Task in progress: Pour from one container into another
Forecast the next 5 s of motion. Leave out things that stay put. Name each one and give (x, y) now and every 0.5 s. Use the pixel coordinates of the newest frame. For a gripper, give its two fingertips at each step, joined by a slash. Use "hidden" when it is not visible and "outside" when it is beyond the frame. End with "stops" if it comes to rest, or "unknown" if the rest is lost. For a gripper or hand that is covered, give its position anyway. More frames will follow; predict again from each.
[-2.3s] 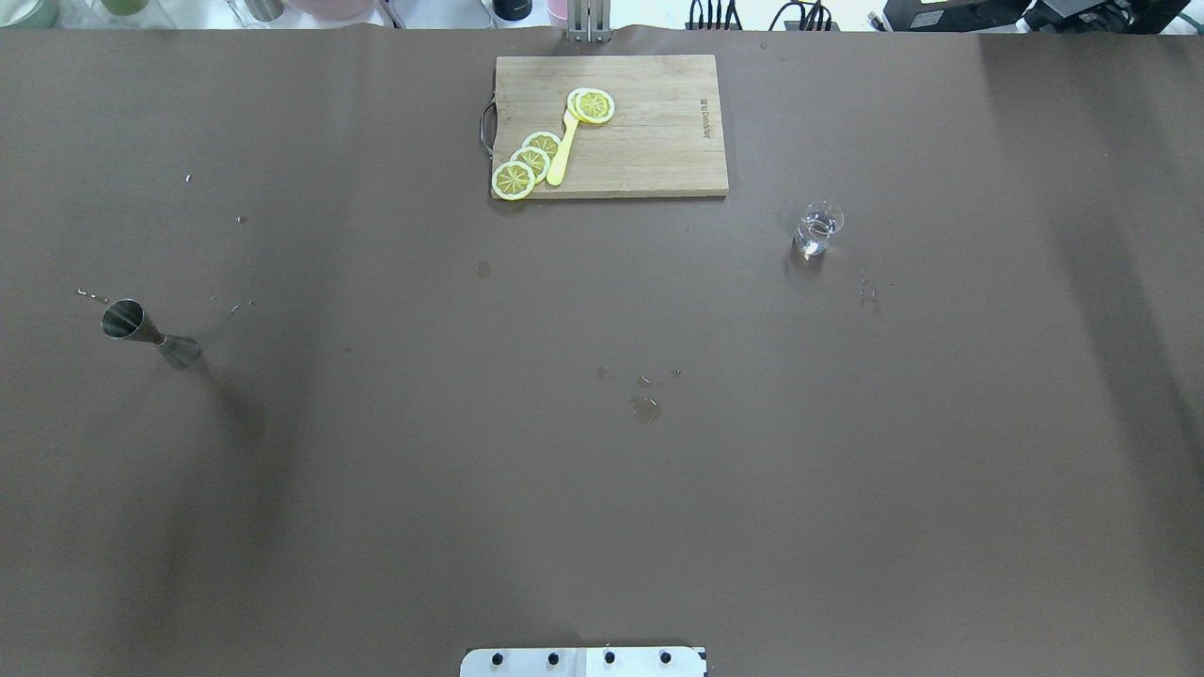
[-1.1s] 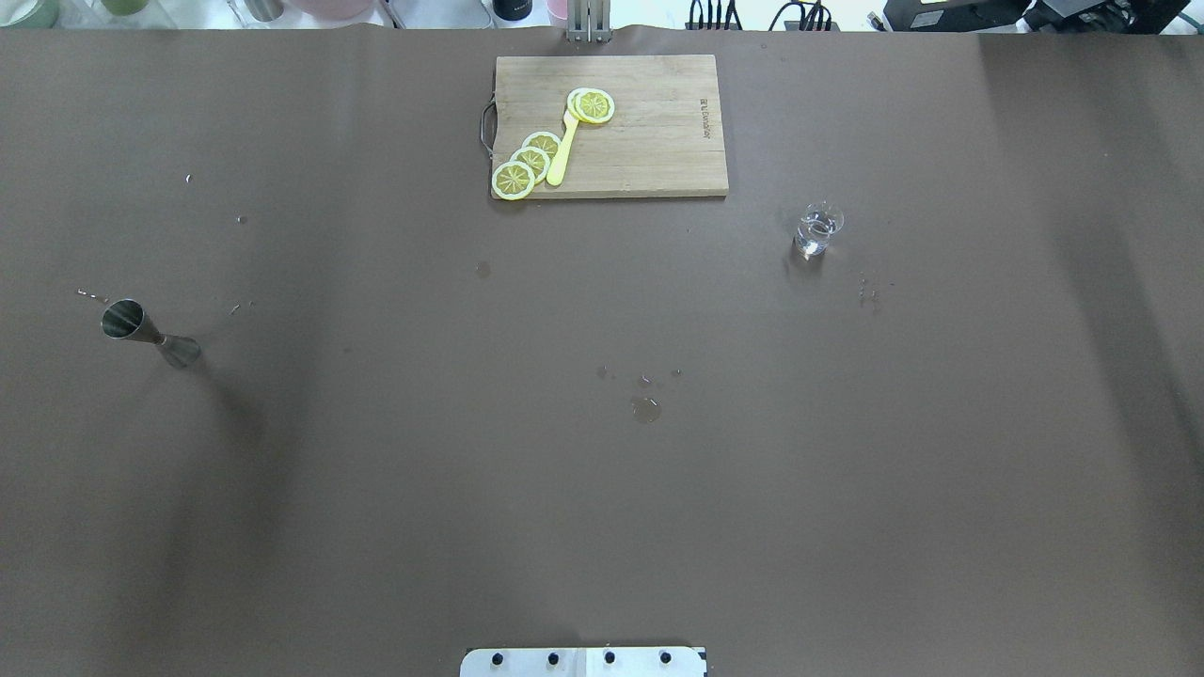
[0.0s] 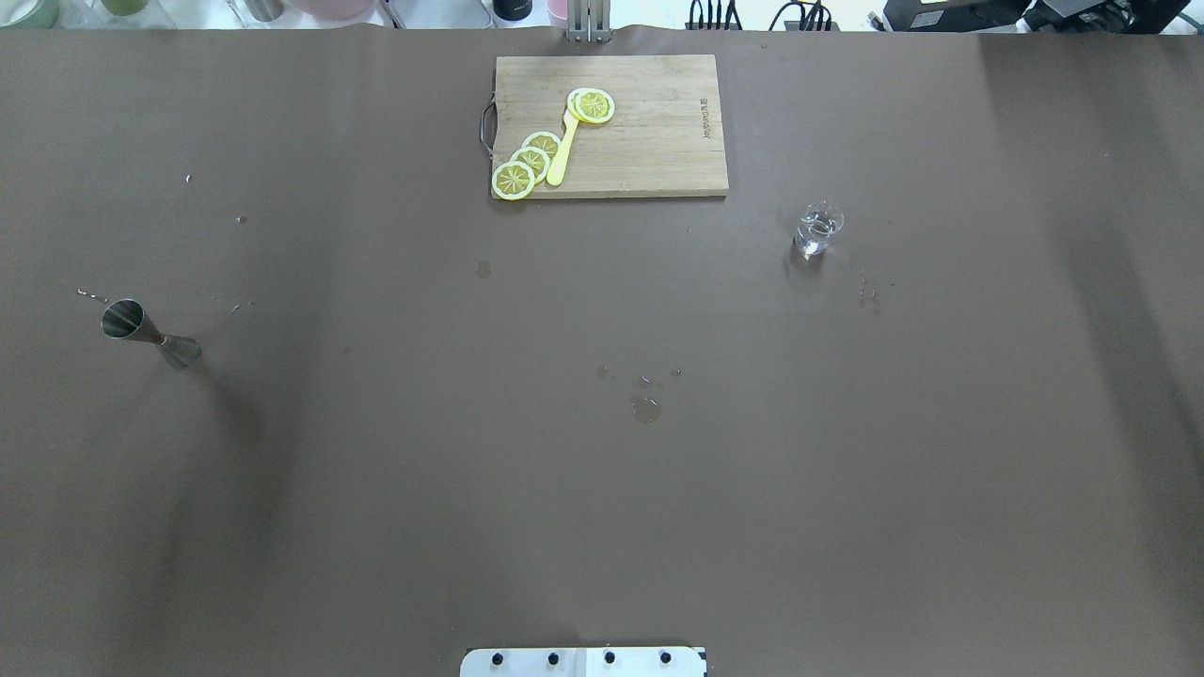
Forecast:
robot's right gripper: outside outside outside outside outside outside outside outside outside (1165, 174)/outside (1140, 151)/(1180, 111)

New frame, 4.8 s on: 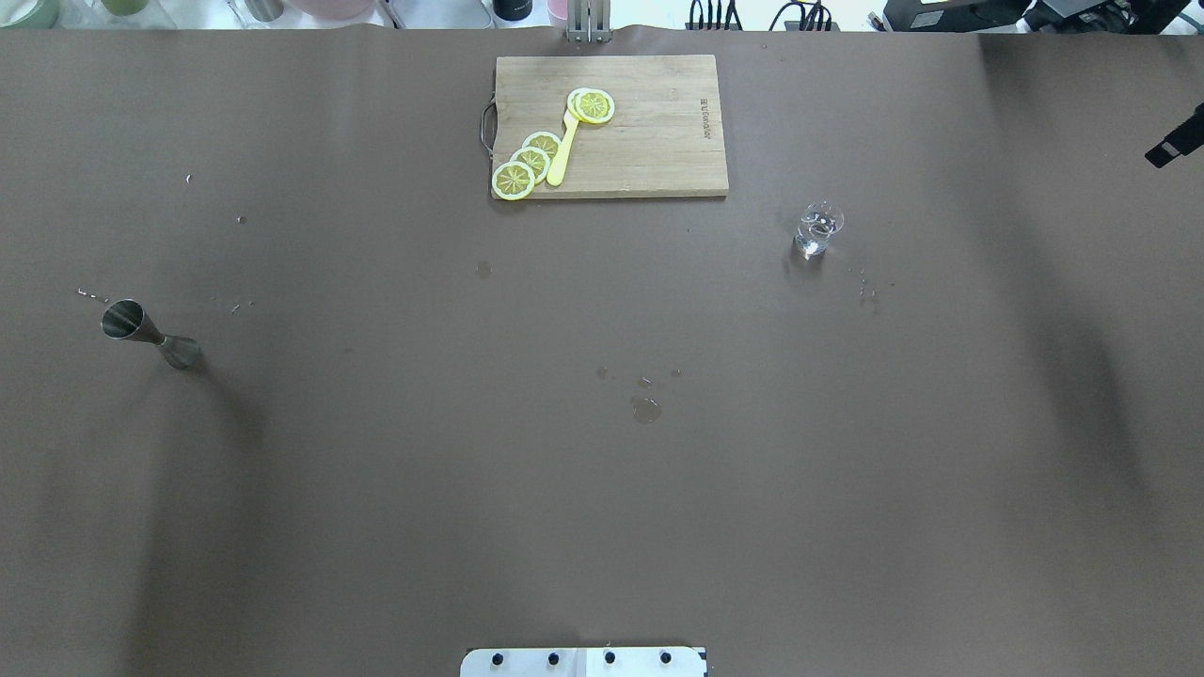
robot's left gripper: outside outside outside outside outside/(8, 305) outside/(58, 343) (48, 347)/(114, 384) (64, 376)/(131, 409) (74, 384)/(142, 409) (85, 383)/(160, 397) (94, 376)/(168, 386)
robot's right gripper: (1152, 162)/(1198, 126) (1101, 153)/(1135, 115) (1067, 143)/(1096, 109) (1051, 151)/(1077, 118) (1027, 173)/(1047, 134) (995, 211)/(1007, 163) (971, 213)/(979, 161) (940, 205)/(945, 150) (892, 234)/(893, 175) (870, 240)/(873, 181) (848, 240)/(853, 181)

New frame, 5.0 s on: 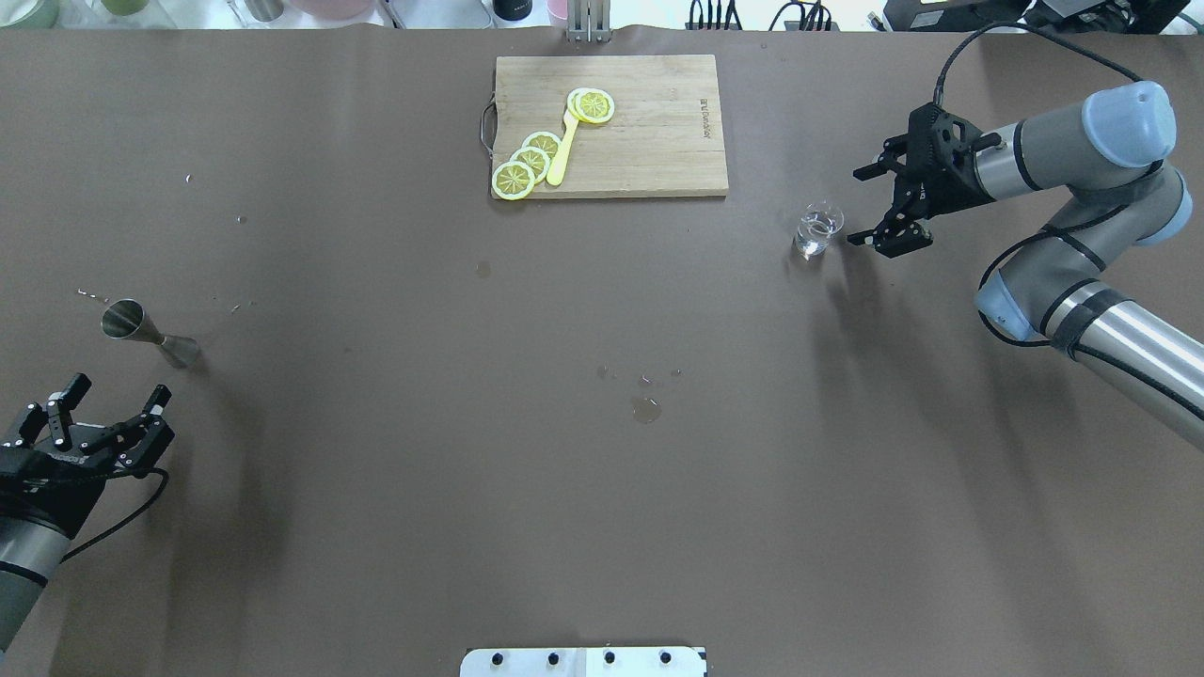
steel double-cone jigger: (149, 333) (149, 333) (149, 333) (149, 333) (149, 333) (149, 333) (150, 331) (152, 327) (163, 317) (222, 296) (325, 270)
robot's left gripper: (92, 377)/(167, 387) (100, 365)/(174, 368) (99, 339)/(175, 335) (103, 327)/(173, 319) (114, 329)/(182, 322) (127, 327)/(186, 320) (139, 323)/(180, 318) (158, 317)/(174, 315) (174, 306)/(191, 305) (230, 288)/(247, 289) (338, 263)/(354, 264)
robot's right gripper: (849, 239)/(854, 180) (835, 250)/(839, 191) (824, 264)/(826, 206) (827, 273)/(828, 215) (835, 275)/(832, 218) (831, 265)/(827, 209) (824, 256)/(821, 200) (816, 252)/(814, 196) (811, 255)/(810, 204) (813, 257)/(811, 209) (810, 252)/(809, 214)

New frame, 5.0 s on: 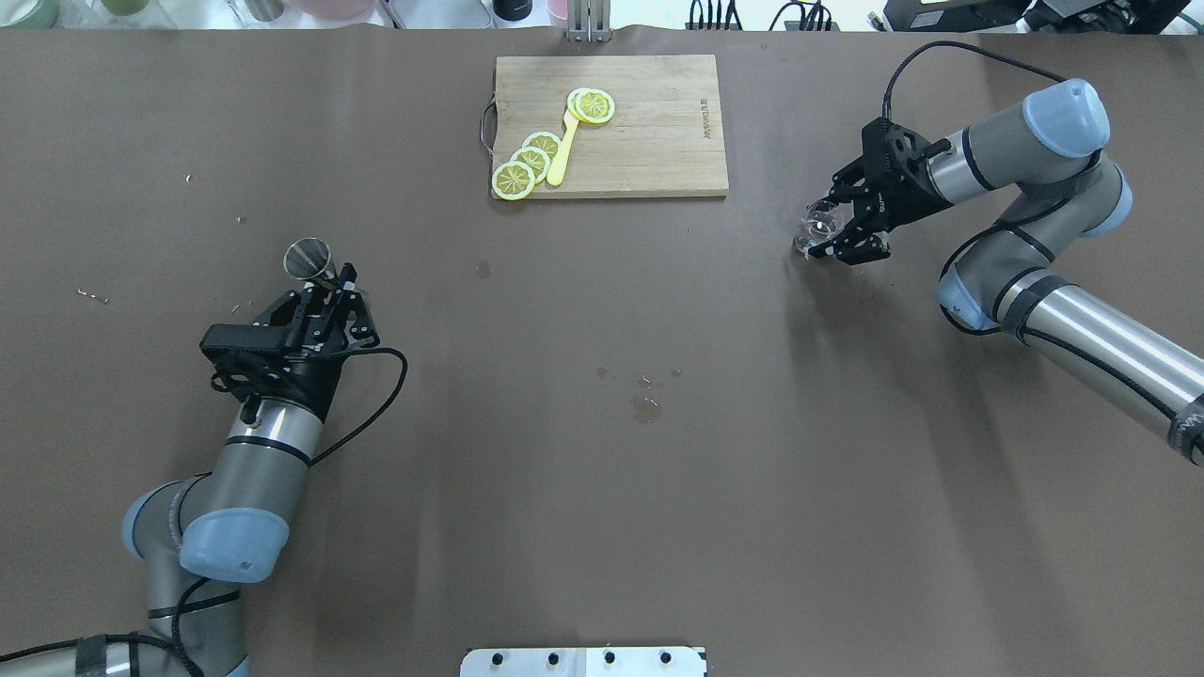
steel double-cone jigger: (320, 273) (386, 244) (457, 211) (499, 193) (518, 190) (537, 188) (546, 193) stops
small clear glass measuring cup: (816, 231) (826, 211) (841, 177) (848, 149) (851, 125) (853, 102) (825, 112) (789, 123) (762, 128) (722, 133) (679, 136)
robot's left gripper: (330, 265)/(346, 266) (392, 238)/(409, 240) (464, 210)/(481, 214) (504, 181)/(520, 187) (524, 184)/(540, 190) (532, 185)/(548, 191) (540, 188)/(556, 195) stops
robot's right gripper: (810, 253)/(809, 214) (817, 231)/(816, 201) (830, 200)/(830, 169) (831, 156)/(831, 125) (828, 132)/(828, 96) (838, 132)/(839, 93) (810, 141)/(812, 102) (775, 160)/(781, 121) (750, 169)/(757, 129) (705, 185)/(712, 144) (678, 183)/(684, 140)

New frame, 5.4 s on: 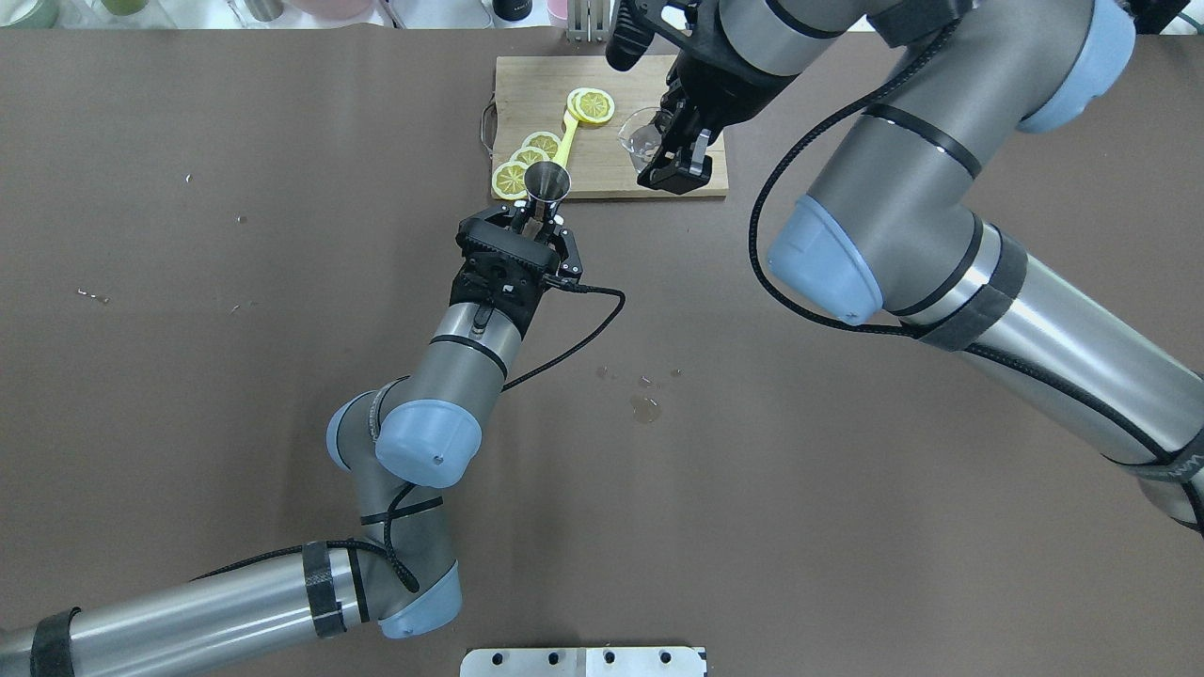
small clear glass measuring cup: (647, 139) (626, 142) (626, 147) (618, 148) (615, 151) (619, 154) hidden hidden hidden hidden hidden
robot's right gripper: (644, 183)/(651, 141) (626, 184)/(631, 142) (627, 188)/(630, 146) (618, 185)/(621, 145) (620, 192)/(622, 152) (621, 193)/(624, 154) (618, 190)/(622, 151) (610, 185)/(613, 147) (613, 186)/(616, 149) (608, 181)/(611, 145) (609, 194)/(612, 158)

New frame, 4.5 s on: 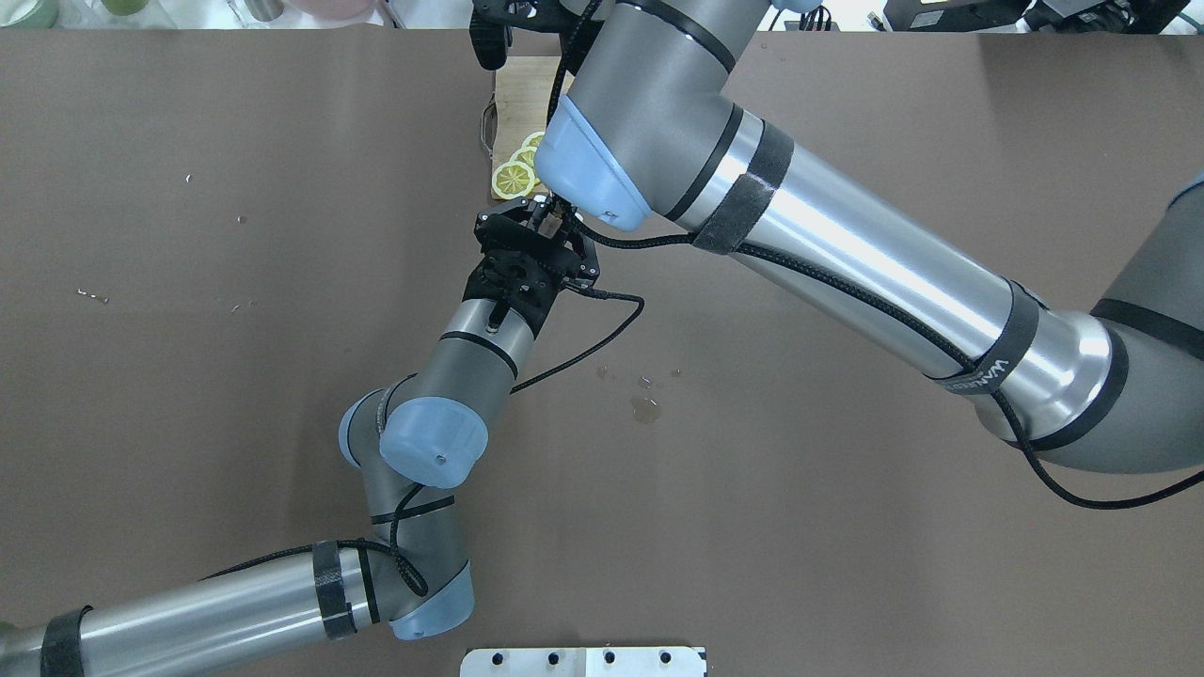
steel double-cone jigger: (563, 196) hidden hidden hidden hidden (563, 197) (537, 197) (503, 196) (447, 198) (336, 207) (265, 213)
small clear glass measuring cup: hidden hidden hidden hidden hidden hidden hidden hidden (708, 100) (783, 138) (830, 162)
robot's left gripper: (562, 187)/(578, 196) (563, 188)/(579, 196) (564, 188)/(580, 196) (563, 188)/(580, 196) (563, 187)/(580, 196) (563, 188)/(579, 196) (562, 188)/(578, 196) (532, 185)/(548, 194) (453, 195)/(469, 203) (359, 206)/(375, 214) (241, 213)/(257, 222)
robot's right gripper: (609, 183)/(612, 146) (609, 195)/(612, 159) (618, 199)/(621, 164) (631, 199)/(632, 164) (631, 195)/(631, 160) (619, 186)/(619, 151) (612, 163)/(612, 128) (646, 143)/(644, 106) (716, 129)/(712, 89) (787, 162)/(781, 120) (839, 216)/(830, 175)

